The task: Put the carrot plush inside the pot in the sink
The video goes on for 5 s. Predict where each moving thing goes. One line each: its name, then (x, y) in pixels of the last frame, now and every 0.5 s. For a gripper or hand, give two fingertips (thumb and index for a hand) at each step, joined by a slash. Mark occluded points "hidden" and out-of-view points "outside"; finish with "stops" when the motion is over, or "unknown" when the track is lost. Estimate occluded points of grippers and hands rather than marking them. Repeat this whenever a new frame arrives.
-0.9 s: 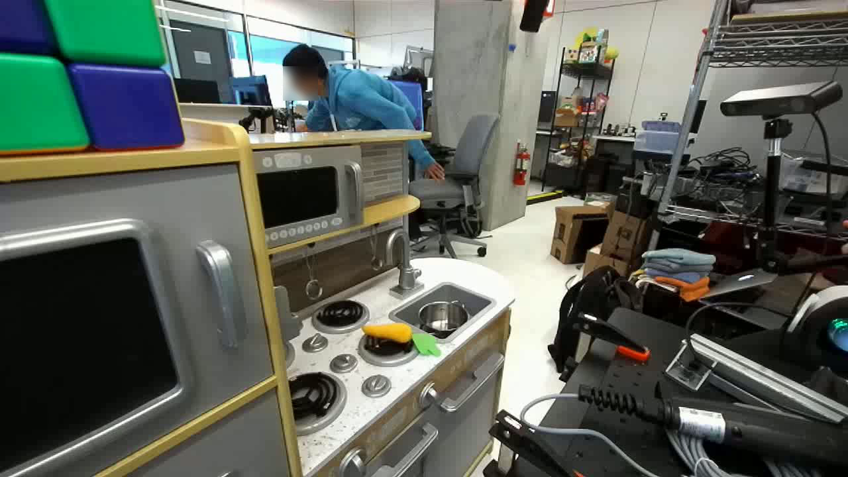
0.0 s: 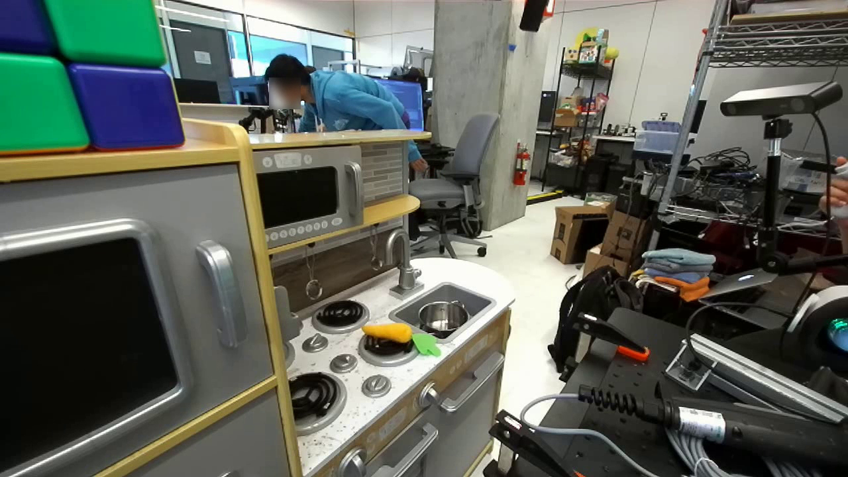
orange carrot plush with green leaves: (400, 337) (400, 337) (400, 337) (400, 337) (400, 337) (400, 337) (400, 337) (400, 337) (400, 337) (410, 331) (424, 324)
hand on the left: (413, 172)/(423, 178) (420, 173)/(430, 179) (445, 172)/(453, 178) outside outside outside outside outside outside outside outside
hand on the right: (836, 163)/(828, 182) (745, 319)/(729, 337) outside (816, 159)/(803, 176) (814, 162)/(800, 180) (810, 166)/(797, 187) (823, 189)/(806, 204) (825, 235)/(807, 245) (805, 264)/(791, 273) (808, 246)/(794, 255) (819, 212)/(805, 223)
gripper: (527, 30)/(492, 1) (474, 71)/(430, 57) (464, 183)/(421, 198) (448, 220)/(406, 239) (450, 237)/(411, 256) (460, 261)/(438, 288) (453, 261)/(434, 288) (431, 284)/(411, 310) (407, 308)/(386, 337) (393, 324)/(377, 346) (389, 335)/(383, 340)

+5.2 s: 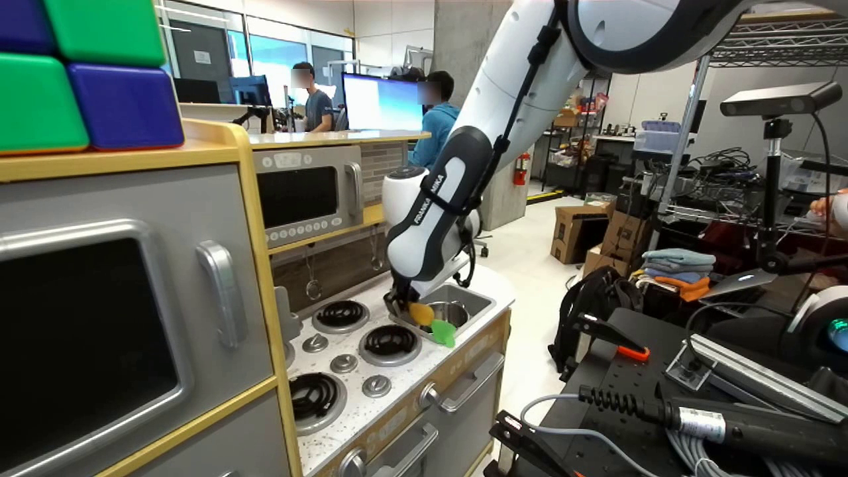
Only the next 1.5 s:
orange carrot plush with green leaves: (429, 321) (470, 286) (466, 292) (453, 299)
hand on the right: (824, 199)/(810, 209) (808, 231)/(794, 241) (794, 239)/(781, 250) (794, 238)/(780, 250)
gripper: (411, 312)/(408, 314) (467, 272)/(464, 273) (456, 286)/(453, 287) (446, 291)/(440, 293)

